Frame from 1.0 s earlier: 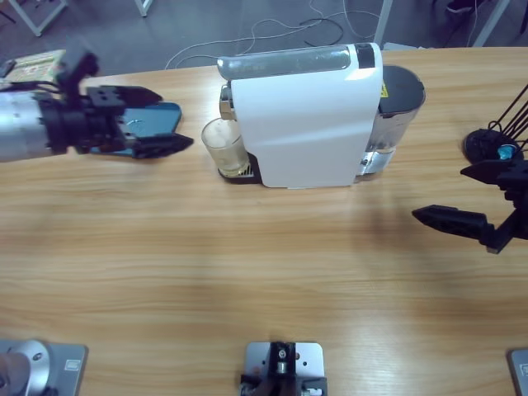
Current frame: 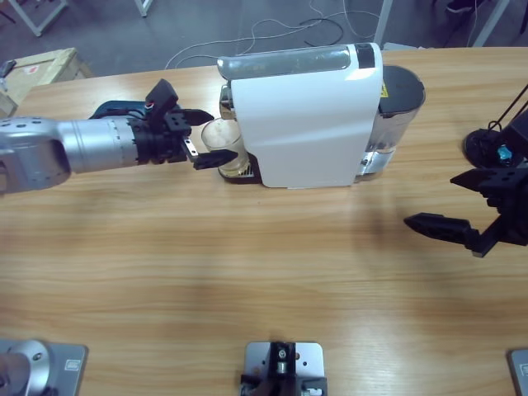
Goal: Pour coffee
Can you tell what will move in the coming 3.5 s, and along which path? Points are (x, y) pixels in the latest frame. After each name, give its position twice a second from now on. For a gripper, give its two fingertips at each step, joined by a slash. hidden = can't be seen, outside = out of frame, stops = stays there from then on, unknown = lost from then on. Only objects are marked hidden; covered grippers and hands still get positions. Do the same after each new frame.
clear glass cup: (226, 147) (226, 148) (226, 148) (139, 110) (126, 110) (117, 111) stops
left gripper: (238, 154)/(214, 117) (242, 153)/(219, 120) (245, 152)/(224, 122) (153, 103)/(120, 87) (139, 101)/(111, 90) (132, 103)/(104, 94) (117, 117)/(80, 103) (92, 129)/(48, 111)
right gripper: (403, 219)/(450, 181) (403, 219)/(449, 181) (403, 219)/(449, 181) (403, 219)/(449, 181) (401, 222)/(447, 183) (400, 224)/(446, 184) (410, 220)/(456, 179) (424, 215)/(472, 172)

